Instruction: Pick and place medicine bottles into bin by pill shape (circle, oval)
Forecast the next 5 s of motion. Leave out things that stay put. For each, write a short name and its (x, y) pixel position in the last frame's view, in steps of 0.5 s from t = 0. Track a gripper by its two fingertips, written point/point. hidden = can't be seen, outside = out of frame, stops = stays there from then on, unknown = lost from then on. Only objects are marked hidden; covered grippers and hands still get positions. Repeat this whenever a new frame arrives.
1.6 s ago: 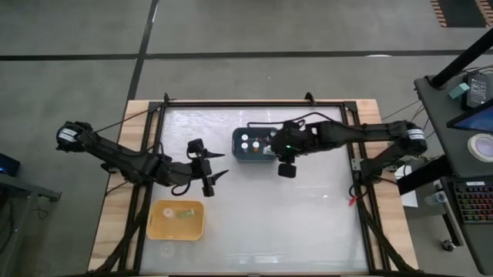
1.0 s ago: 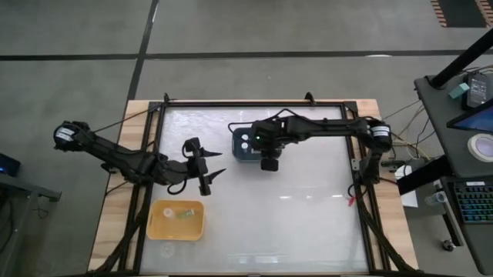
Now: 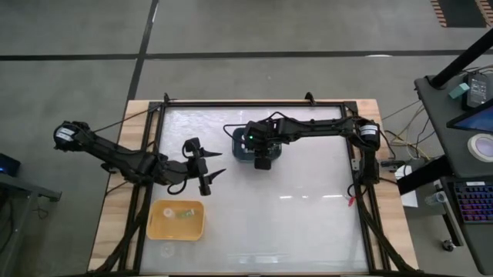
robot's right gripper: (255, 152)/(256, 148) (255, 153)/(255, 149) (254, 154)/(254, 150) (254, 156)/(254, 149) (257, 151)/(258, 145) (267, 135)/(267, 134) (271, 132)/(271, 132) (272, 130)/(272, 130) (273, 131)/(273, 131) stops

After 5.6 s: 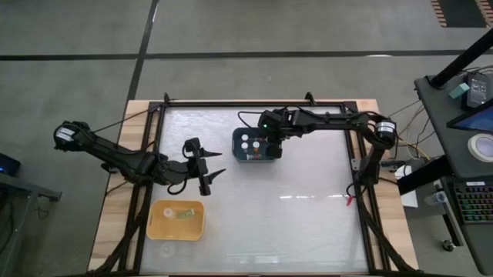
robot's left gripper: (222, 154)/(225, 168) (222, 154)/(225, 168) (222, 154)/(225, 168) (222, 154)/(225, 168) (223, 155)/(226, 168) (229, 171)/(231, 184) (214, 198)/(217, 210) (186, 219)/(188, 226) (184, 219)/(184, 219) (185, 218)/(185, 220) (181, 212)/(182, 219)
robot's right gripper: (269, 137)/(269, 137) (267, 143)/(267, 143) (266, 157)/(266, 157) (265, 171)/(265, 171) (269, 178)/(269, 178) (277, 176)/(277, 176) (283, 173)/(283, 173) stops

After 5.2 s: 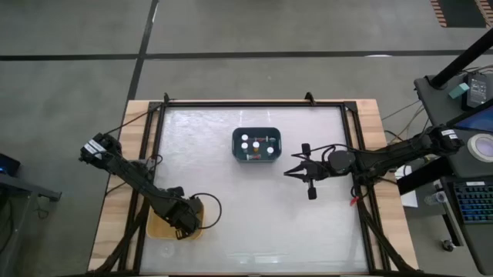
white-capped bottle with light green label: hidden hidden hidden hidden (204, 201) (207, 199) (209, 196) (211, 194) (214, 194) stops
robot's left gripper: (183, 213)/(185, 220) (184, 212)/(185, 219) (185, 215)/(186, 218) (192, 208)/(193, 212) (205, 200)/(206, 204) (207, 196)/(209, 199) (209, 195)/(210, 199) (214, 193)/(216, 197) (215, 191)/(217, 195) (215, 191)/(217, 195) (213, 191)/(217, 202)
robot's right gripper: (283, 174)/(283, 174) (283, 174)/(283, 174) (283, 174)/(283, 174) (283, 174)/(283, 174) (273, 179)/(273, 179) (242, 184)/(241, 180) (225, 198)/(222, 187) (218, 201)/(215, 189) (217, 199)/(215, 189) (216, 196)/(215, 191) (217, 198)/(216, 194)

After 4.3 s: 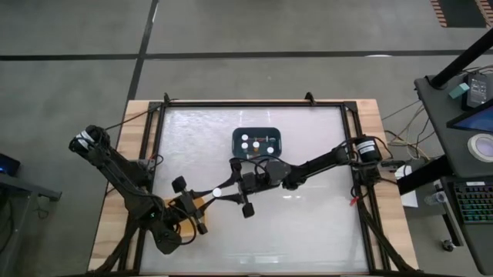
white-capped bottle with light green label: (215, 194) (216, 196) (216, 197) (214, 197) (213, 196) (208, 205) (190, 212) (192, 209) hidden hidden hidden
robot's left gripper: (215, 191)/(217, 195) (215, 192)/(218, 198) (214, 189)/(218, 202) (217, 187)/(221, 198) (218, 191)/(220, 196) (213, 201)/(214, 207) (190, 210)/(192, 215) (193, 207)/(195, 212) (193, 205)/(195, 211) (189, 207)/(191, 217) (216, 206)/(215, 211)
robot's right gripper: (217, 197)/(215, 190) (216, 197)/(215, 192) (219, 197)/(218, 193) (219, 197)/(218, 193) (219, 197)/(218, 192) (223, 200)/(221, 189) (228, 201)/(226, 189) (228, 201)/(226, 188) (227, 200)/(225, 188) (237, 200)/(235, 187) (279, 183)/(278, 171)

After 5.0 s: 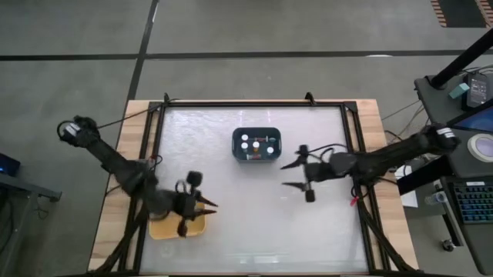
robot's left gripper: (216, 206)/(215, 211) (208, 166)/(208, 166) (192, 158)/(192, 158) (195, 163)/(195, 163) (198, 165)/(198, 165) stops
robot's right gripper: (279, 183)/(278, 171) (303, 159)/(304, 146) (312, 158)/(314, 146) (317, 163)/(316, 151) stops

